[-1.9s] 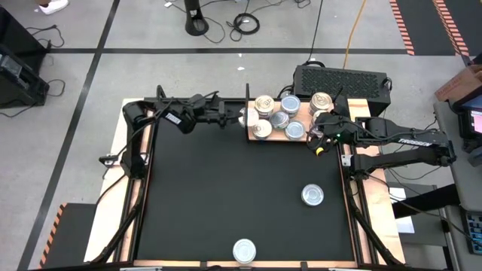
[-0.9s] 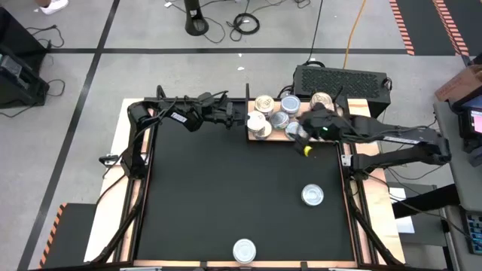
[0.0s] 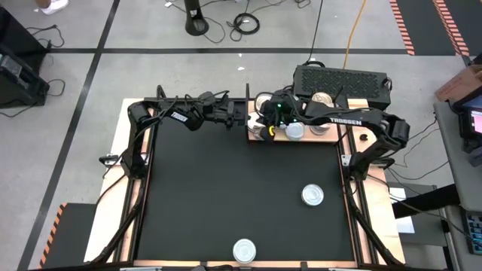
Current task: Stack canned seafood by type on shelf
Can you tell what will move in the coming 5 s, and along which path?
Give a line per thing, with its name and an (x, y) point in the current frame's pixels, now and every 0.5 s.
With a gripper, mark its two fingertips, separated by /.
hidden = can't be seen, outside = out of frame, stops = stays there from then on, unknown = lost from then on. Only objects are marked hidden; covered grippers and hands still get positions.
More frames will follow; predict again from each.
robot's left gripper: (249, 123)/(250, 119) (249, 123)/(251, 119) (247, 122)/(249, 117) (245, 114)/(246, 110) (234, 91)/(234, 90) (235, 107)/(240, 117) (234, 108)/(240, 119) (234, 109)/(239, 121) (233, 110)/(238, 121) (233, 108)/(238, 120) (231, 105)/(237, 117)
robot's right gripper: (256, 120)/(256, 120) (256, 124)/(256, 124) (262, 123)/(262, 123) (262, 121)/(262, 121) (278, 125)/(278, 125) (289, 132)/(289, 130) (288, 141)/(286, 127) (278, 140)/(276, 125) (280, 132)/(277, 118) (282, 136)/(278, 122) (282, 145)/(280, 132)

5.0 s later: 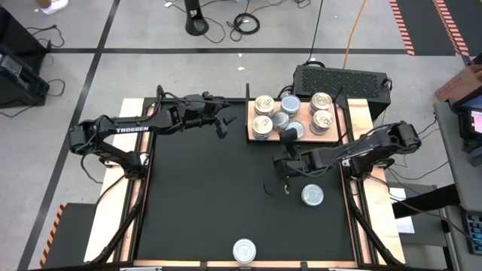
silver can with green label: (279, 120) (279, 120) (279, 120) (279, 120) (279, 120) (281, 118) (282, 114) (284, 110) (291, 105) stops
robot's right gripper: (282, 145)/(280, 133) (284, 141)/(281, 130) (281, 135)/(278, 124) (279, 131)/(276, 119) (280, 128)/(276, 116) (278, 126)/(277, 118) (278, 126)/(277, 121) (283, 118)/(284, 114) (292, 110)/(294, 105) stops

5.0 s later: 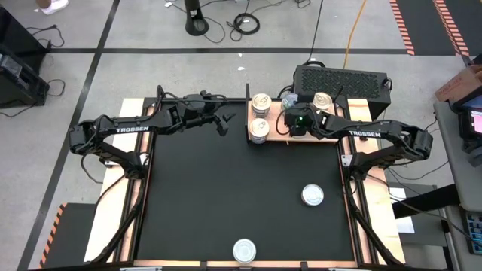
robot's left gripper: (229, 103)/(236, 114) (229, 103)/(236, 114) (229, 103)/(236, 114) (229, 103)/(236, 114) (229, 103)/(236, 114) (229, 103)/(236, 114) (229, 103)/(236, 114) (230, 106)/(237, 116) (231, 108)/(238, 119) (234, 99)/(241, 110) (226, 83)/(235, 87)
robot's right gripper: (293, 108)/(294, 103) (292, 110)/(294, 102) (291, 110)/(292, 99) (292, 115)/(293, 104) (291, 111)/(292, 100) (290, 113)/(291, 101) (291, 110)/(292, 98) (292, 109)/(294, 97) (291, 109)/(293, 97) (291, 122)/(294, 110) (280, 107)/(285, 98)

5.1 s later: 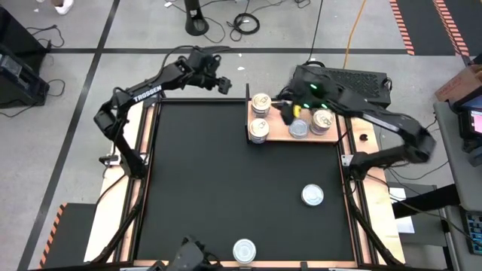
robot's left gripper: (222, 83)/(231, 87) (225, 91)/(234, 95) (227, 89)/(235, 93) (227, 89)/(235, 93) (227, 89)/(235, 93) (227, 88)/(235, 92) (232, 90)/(240, 95) (232, 91)/(240, 96) (234, 94)/(242, 99) (236, 96)/(243, 101) (238, 103)/(244, 111)
robot's right gripper: (272, 104)/(276, 97) (260, 102)/(260, 102) (258, 99)/(258, 99) (259, 103)/(259, 103) (264, 102)/(264, 102) (265, 97)/(265, 97) (269, 103)/(269, 103) (266, 103)/(266, 103) (264, 103)/(264, 103) (264, 99)/(264, 99) (259, 127)/(259, 127)

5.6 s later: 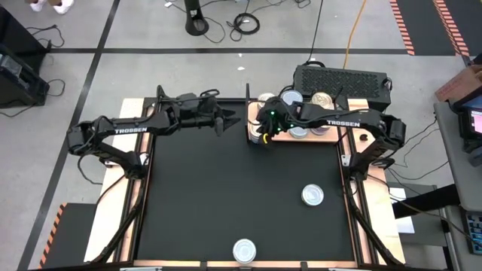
gold pull-tab can: (259, 129) (259, 129) (262, 127) (266, 124) stops
gold pull-tab can: (258, 134) (258, 134) (261, 132) (265, 129) stops
robot's left gripper: (236, 113)/(240, 120) (238, 116)/(241, 123) (238, 117)/(242, 125) (238, 119)/(242, 126) (238, 119)/(242, 127) (238, 167)/(236, 177) (230, 213)/(230, 224) (238, 227)/(239, 241) (242, 231)/(243, 244) (240, 235)/(242, 247) (241, 239)/(241, 243)
robot's right gripper: (257, 130)/(257, 130) (258, 131)/(258, 131) (264, 130)/(264, 130) (270, 127)/(270, 127) (271, 121)/(271, 121) (280, 161)/(280, 161) (279, 217)/(279, 217) (279, 253)/(279, 253) (279, 258)/(279, 258) stops

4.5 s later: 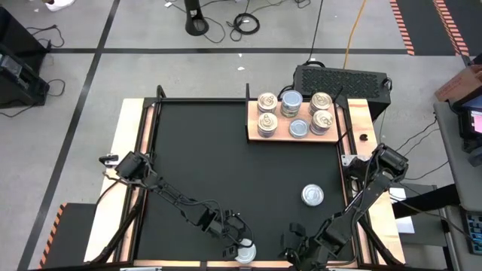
silver can: (244, 251) (244, 251) (247, 246) (263, 221) (278, 192) (289, 161) (298, 158) (301, 162) stops
robot's left gripper: (240, 235)/(242, 247) (241, 239)/(241, 243) (244, 236)/(244, 236) (254, 220)/(254, 220) (271, 183)/(271, 183) (278, 152)/(278, 152) (294, 146)/(294, 146) (300, 147)/(300, 147) (304, 161)/(304, 161) (307, 166)/(307, 166) (304, 165)/(303, 168)
robot's right gripper: (279, 257)/(279, 257) (279, 257)/(279, 257) (279, 257)/(279, 257) (285, 250)/(285, 250) (303, 224)/(303, 224) (312, 202)/(312, 202) (313, 196)/(313, 196) (314, 200)/(314, 200) (315, 200)/(315, 200) (316, 193)/(316, 193) (314, 189)/(314, 189)

